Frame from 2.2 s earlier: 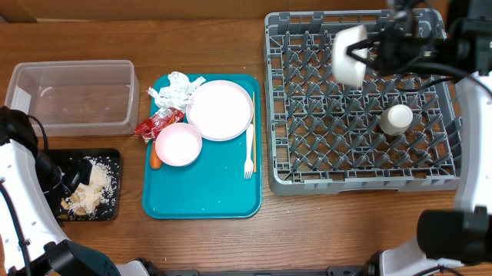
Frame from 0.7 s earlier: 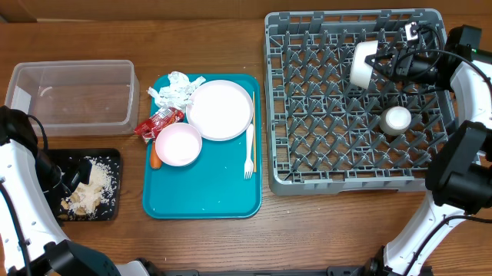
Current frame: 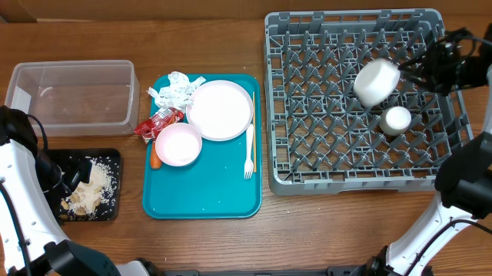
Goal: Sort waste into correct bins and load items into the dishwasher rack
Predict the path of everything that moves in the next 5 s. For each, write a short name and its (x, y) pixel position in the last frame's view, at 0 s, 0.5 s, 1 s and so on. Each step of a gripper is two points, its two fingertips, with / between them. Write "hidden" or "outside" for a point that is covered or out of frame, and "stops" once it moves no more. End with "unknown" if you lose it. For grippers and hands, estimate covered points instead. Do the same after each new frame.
pink bowl: (178, 144) (178, 144) (178, 144) (178, 144) (200, 152) (218, 159) (219, 159) (219, 159) (219, 158) (224, 160) (222, 162)
robot's left gripper: (64, 224)/(87, 184) (65, 224)/(87, 183) (56, 234)/(71, 190) (51, 243)/(63, 200) stops
robot's right gripper: (401, 67)/(405, 73) (374, 41)/(410, 60) (206, 118)/(236, 105) (192, 153)/(216, 144) (210, 153)/(218, 152) (242, 155)/(251, 153) (183, 169)/(212, 159) (197, 174)/(209, 170) (202, 175)/(209, 173) (203, 173)/(207, 172) (201, 168)/(203, 167)

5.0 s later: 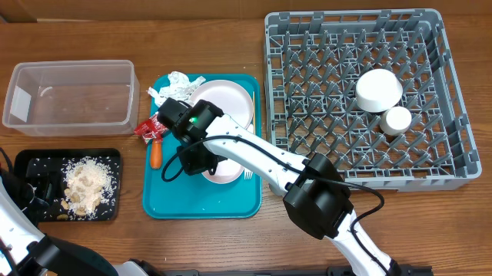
pink bowl: (222, 162) (222, 162) (222, 158) (231, 134) (265, 102) (300, 69) (332, 42) (349, 37) (345, 36) (334, 38) (342, 38)
robot's right gripper: (201, 168)/(203, 167) (196, 170)/(207, 166) (205, 174)/(205, 174) (214, 122)/(214, 122) (348, 27)/(348, 27) (329, 30)/(329, 30) (330, 40)/(330, 40) (362, 39)/(362, 39) (358, 30)/(358, 30) (339, 35)/(339, 35) (343, 34)/(343, 34)

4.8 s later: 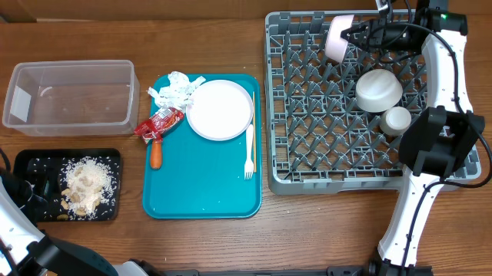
pink bowl: (339, 38) (346, 39) (354, 39) (356, 51) (357, 57) stops
pale pink plate: (220, 110) (220, 110) (220, 110) (220, 110) (220, 110) (220, 110) (220, 110) (217, 123) (214, 141) (212, 148) (212, 148)
red wrapper: (158, 123) (158, 123) (158, 123) (158, 123) (158, 123) (158, 123) (158, 123) (154, 126) (148, 129) stops
robot's left gripper: (48, 237)/(59, 194) (48, 237)/(59, 194) (49, 237)/(59, 193) (51, 237)/(61, 194) (63, 237)/(72, 193) (72, 242)/(82, 199) (73, 242)/(82, 199) (72, 239)/(81, 196) (73, 239)/(81, 196) stops
robot's right gripper: (342, 36)/(342, 36) (347, 34)/(347, 34) (357, 46)/(358, 47) (396, 24)/(422, 45) (237, 80)/(278, 75) (200, 145)/(235, 138) (205, 131)/(212, 127) (213, 140)/(213, 139) (220, 176)/(220, 176) (200, 128)/(235, 112) (219, 125)/(244, 100)

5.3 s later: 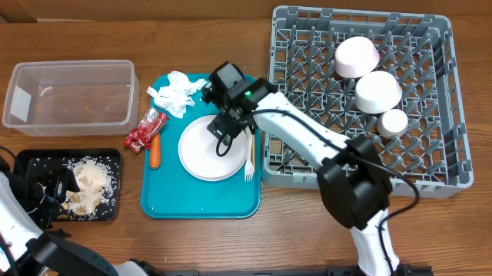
pale pink plate: (212, 148) (211, 150) (209, 154) (198, 143) (240, 112) (306, 111) (381, 119) (383, 115) (379, 113) (374, 116) (366, 120)
robot's left gripper: (71, 236)/(79, 193) (70, 235)/(78, 192) (70, 234)/(77, 192) (70, 234)/(77, 191) (70, 235)/(78, 192) (64, 227)/(71, 185) (63, 225)/(69, 183) stops
robot's right gripper: (218, 132)/(242, 107) (224, 137)/(237, 123) (231, 135)/(233, 132) (224, 120)/(224, 120) (284, 95)/(284, 95) (361, 123)/(361, 123) (427, 138)/(427, 138) (418, 131)/(418, 131) (399, 124)/(400, 124) (399, 125)/(400, 125) (397, 127)/(398, 128)

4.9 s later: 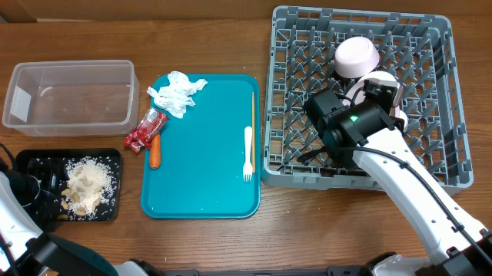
pale pink plate: (369, 119) (352, 126) (342, 129) (341, 130) (348, 131) (354, 133) stops
robot's left gripper: (62, 224)/(68, 181) (62, 224)/(68, 181) (62, 224)/(68, 181) (62, 224)/(68, 181) (62, 224)/(68, 181) (62, 224)/(68, 181) (62, 224)/(68, 181) (61, 223)/(67, 181) (77, 208)/(83, 166) (157, 141)/(195, 127) (146, 144)/(186, 135)
robot's right gripper: (397, 127)/(398, 127) (359, 126)/(392, 130) (330, 113)/(377, 123) (300, 127)/(300, 128) (335, 134)/(335, 134) (347, 132)/(349, 132) (268, 132)/(307, 141) (313, 109)/(357, 122) stops

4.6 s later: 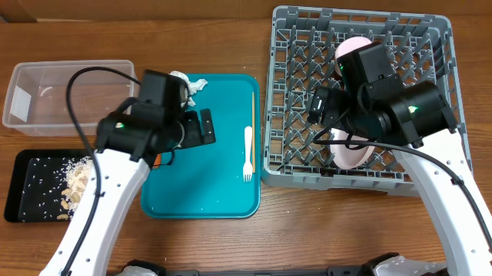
red wrapper: hidden hidden hidden hidden hidden hidden hidden (151, 133) (117, 121) (84, 110) (73, 104)
robot's left gripper: (168, 136)/(208, 126) (140, 138)/(180, 130) (137, 134)/(175, 130) (148, 124)/(184, 122) (150, 122)/(181, 121) (155, 123)/(178, 122) (165, 122)/(165, 122) (170, 112)/(170, 112) (111, 60)/(112, 60) (48, 97)/(76, 70) (135, 50)/(168, 40)

